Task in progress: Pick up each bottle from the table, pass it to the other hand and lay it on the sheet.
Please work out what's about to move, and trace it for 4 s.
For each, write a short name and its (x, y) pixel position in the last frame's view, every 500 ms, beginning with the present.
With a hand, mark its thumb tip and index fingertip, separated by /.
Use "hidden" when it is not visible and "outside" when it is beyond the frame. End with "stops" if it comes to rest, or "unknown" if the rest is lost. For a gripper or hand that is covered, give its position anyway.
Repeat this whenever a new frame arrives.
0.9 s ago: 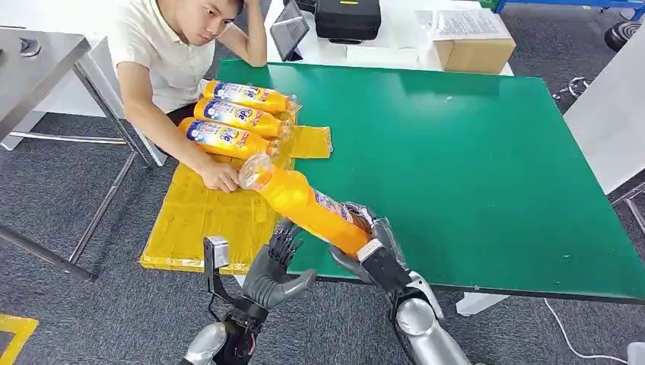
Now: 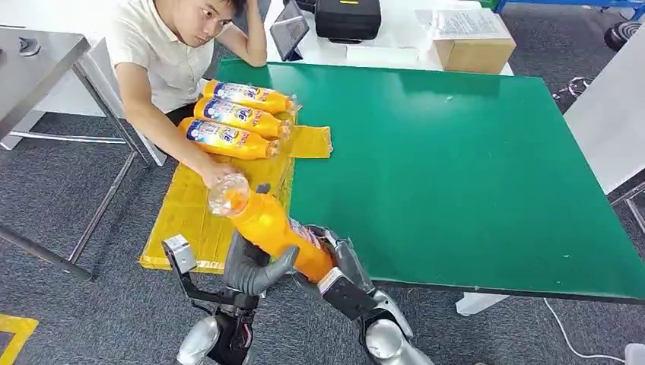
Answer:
orange drink bottle: (274, 231) (276, 233) (278, 236) (277, 232) (253, 204) (244, 200) (248, 207) (255, 213) (264, 211)
left robot hand: (295, 249)/(265, 187) (294, 245)/(264, 192) (292, 241)/(262, 197) (292, 234)/(260, 197) (282, 215)/(258, 172) (275, 214)/(267, 168) (280, 223)/(280, 180) (289, 234)/(294, 192) (302, 243)/(313, 192)
right robot hand: (296, 277)/(307, 227) (292, 286)/(305, 225) (287, 294)/(303, 224) (281, 300)/(301, 220) (319, 262)/(373, 198) (345, 241)/(418, 188) (339, 238)/(408, 185) (328, 239)/(390, 184) (326, 242)/(386, 187)
human hand on the left: (239, 177)/(232, 189) (223, 176)/(217, 187) (207, 175)/(203, 186) (192, 174)/(191, 186) (185, 165)/(186, 178) (184, 161)/(185, 175) (183, 160)/(184, 174) (180, 159)/(180, 173) (168, 155)/(162, 168)

